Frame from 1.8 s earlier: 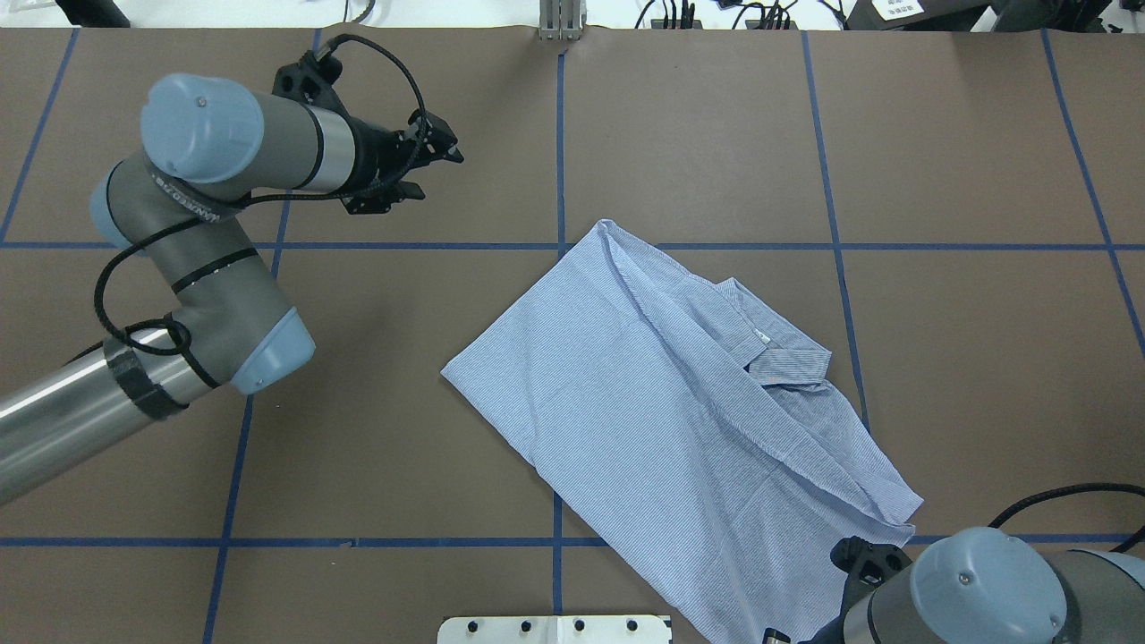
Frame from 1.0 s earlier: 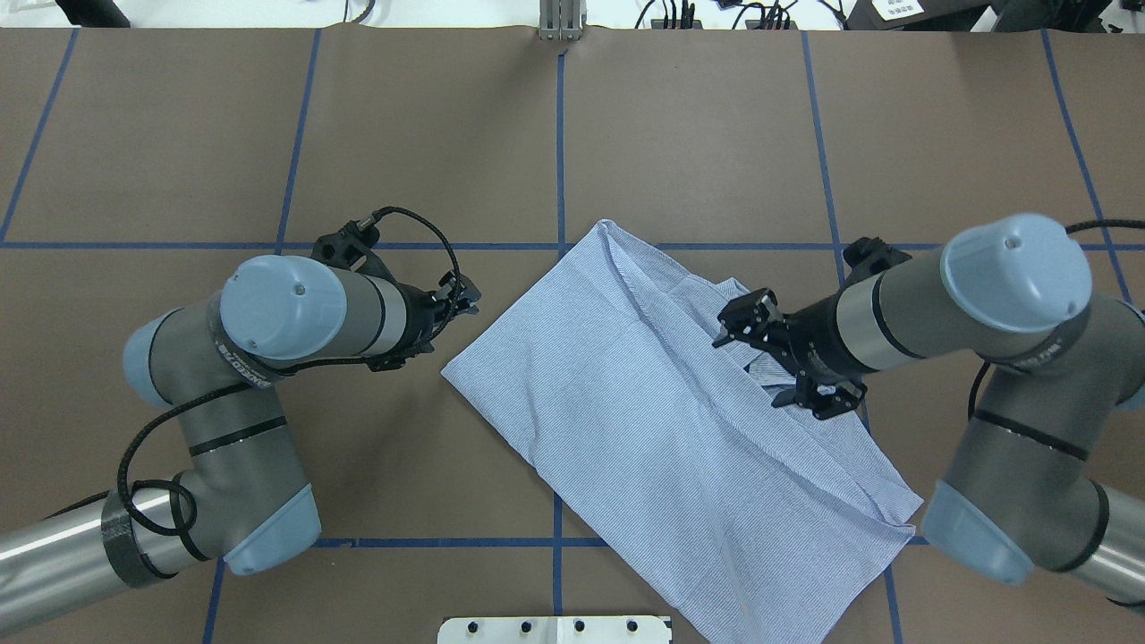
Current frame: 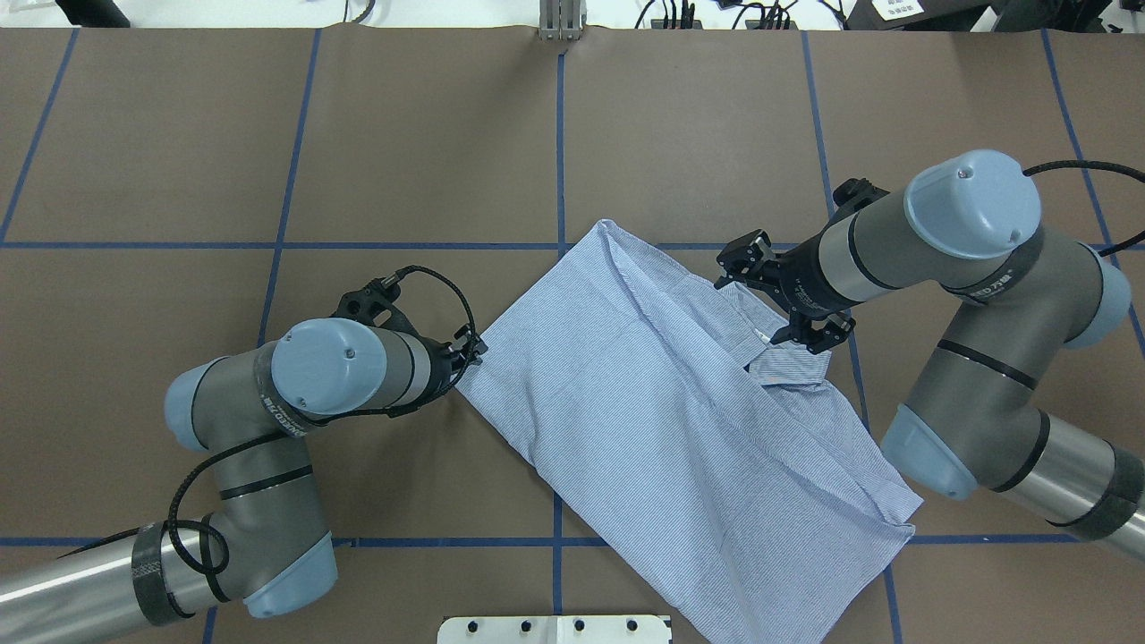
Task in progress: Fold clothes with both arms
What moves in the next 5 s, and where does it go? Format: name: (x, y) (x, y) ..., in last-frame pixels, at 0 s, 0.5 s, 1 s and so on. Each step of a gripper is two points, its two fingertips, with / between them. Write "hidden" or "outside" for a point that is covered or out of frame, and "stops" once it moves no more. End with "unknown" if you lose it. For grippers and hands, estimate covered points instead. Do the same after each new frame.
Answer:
light blue striped shirt: (685, 435) (687, 431) (619, 387) (570, 331) (561, 323) stops
robot's left gripper: (443, 386)/(478, 358) (458, 358)/(459, 358) (434, 242)/(435, 242) (442, 135)/(442, 135) (410, 132)/(444, 112) (329, 130)/(375, 109) (311, 135)/(357, 115) stops
robot's right gripper: (720, 286)/(772, 336) (717, 285)/(768, 334) (713, 286)/(765, 335) (696, 289)/(748, 337) (636, 322)/(691, 363) (610, 381)/(677, 395) (603, 416)/(671, 411) (631, 422)/(696, 407) (712, 415)/(777, 390) (707, 410)/(776, 395) (647, 412)/(715, 436)

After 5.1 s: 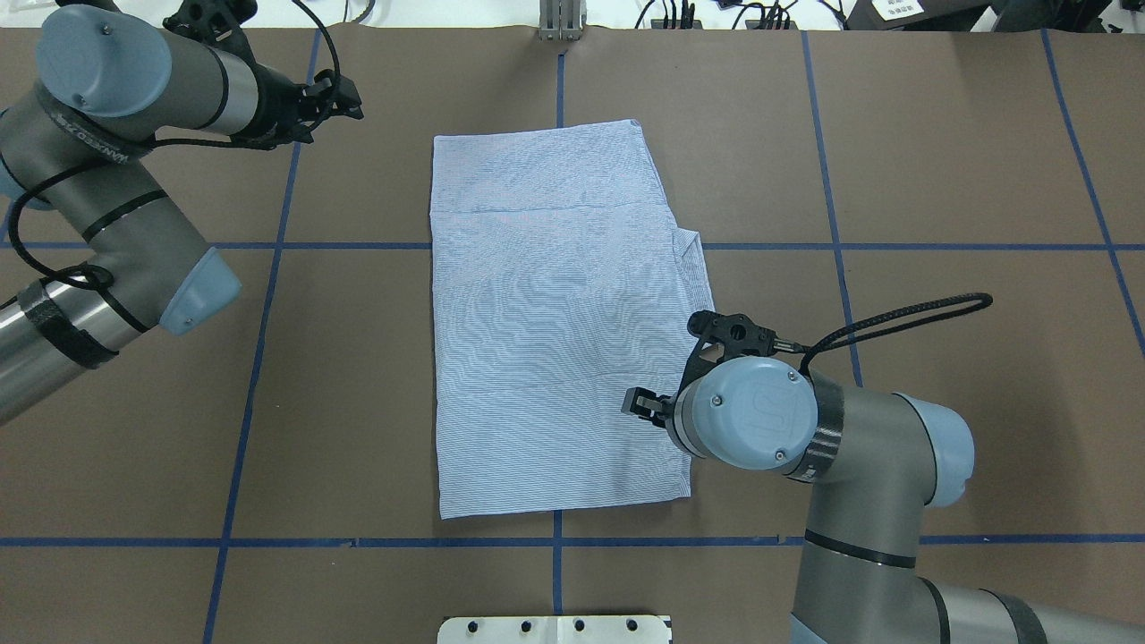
robot's left gripper: (313, 135)/(359, 113) (313, 134)/(359, 112) (313, 133)/(359, 111) (312, 134)/(359, 111) (314, 136)/(361, 113) (315, 137)/(361, 113) (315, 137)/(361, 113) (325, 156)/(369, 127) (380, 324)/(416, 287) (427, 474)/(462, 439) (440, 520)/(469, 490)
robot's right gripper: (643, 414)/(710, 442) (635, 430)/(679, 481) (639, 435)/(674, 485) (642, 432)/(674, 478) (652, 443)/(685, 489) (650, 459)/(684, 504) (660, 475)/(667, 484) stops

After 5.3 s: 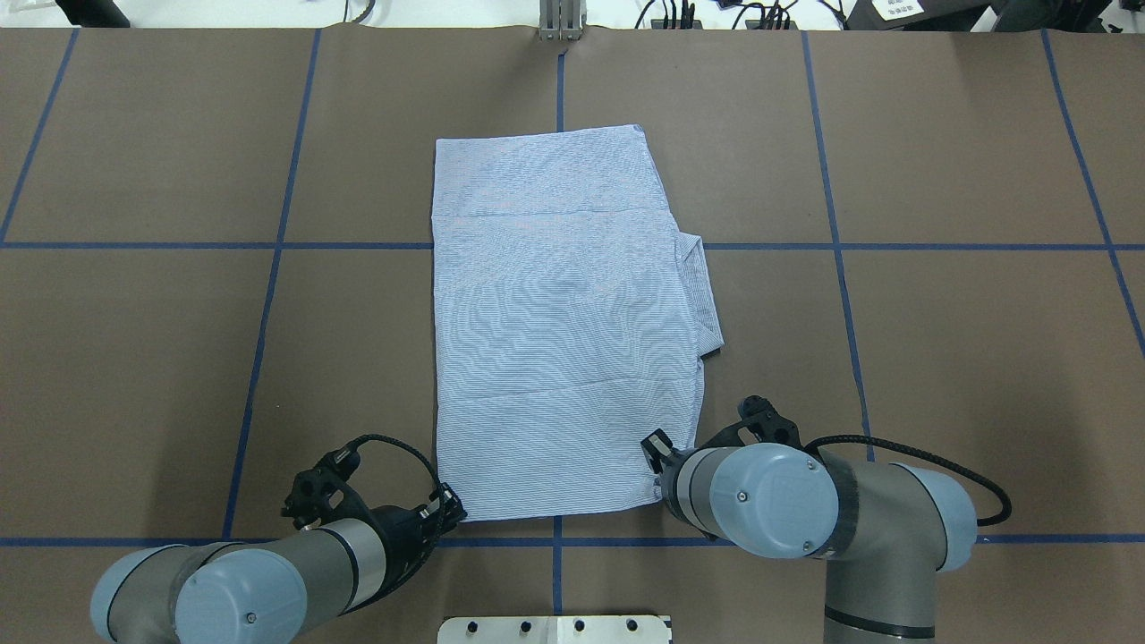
light blue striped shirt: (565, 326) (565, 322) (565, 298) (564, 277) (563, 255) (562, 234) (562, 226) (562, 219) stops
robot's left gripper: (452, 519)/(465, 506) (472, 503)/(473, 502) (470, 399)/(471, 398) (457, 277)/(458, 277) (456, 217)/(457, 216) (461, 190)/(462, 189) (459, 167)/(460, 166) (460, 157)/(461, 156) (450, 158)/(458, 147) (424, 145)/(450, 113) (370, 133)/(405, 105)
robot's right gripper: (664, 480)/(666, 482) (659, 480)/(661, 482) (665, 418)/(666, 420) (668, 314)/(669, 316) (655, 235)/(656, 237) (637, 194)/(639, 196) (641, 175)/(642, 176) (639, 167)/(640, 169) (638, 156)/(640, 159) (625, 91)/(658, 131) (657, 89)/(704, 130)

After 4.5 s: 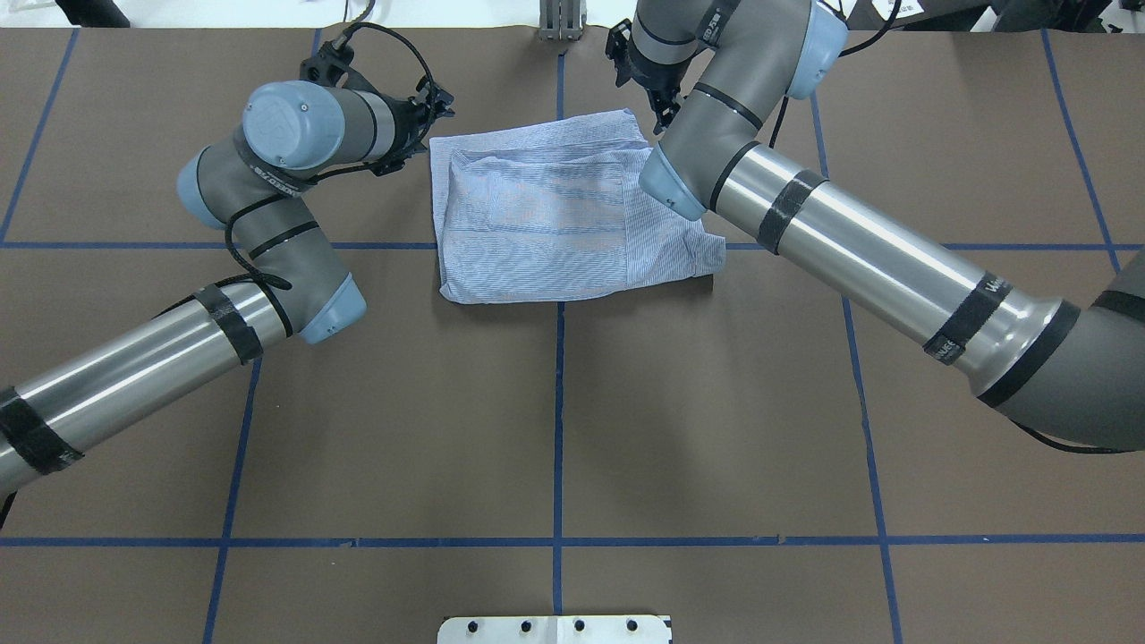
robot's left gripper: (424, 145)/(450, 113) (371, 133)/(405, 105) (237, 155)/(298, 150) (7, 162)/(70, 189) outside outside outside outside outside outside outside
robot's right gripper: (625, 91)/(658, 131) (657, 89)/(704, 130) (798, 122)/(861, 141) (993, 179)/(1064, 181) outside outside outside outside outside outside outside

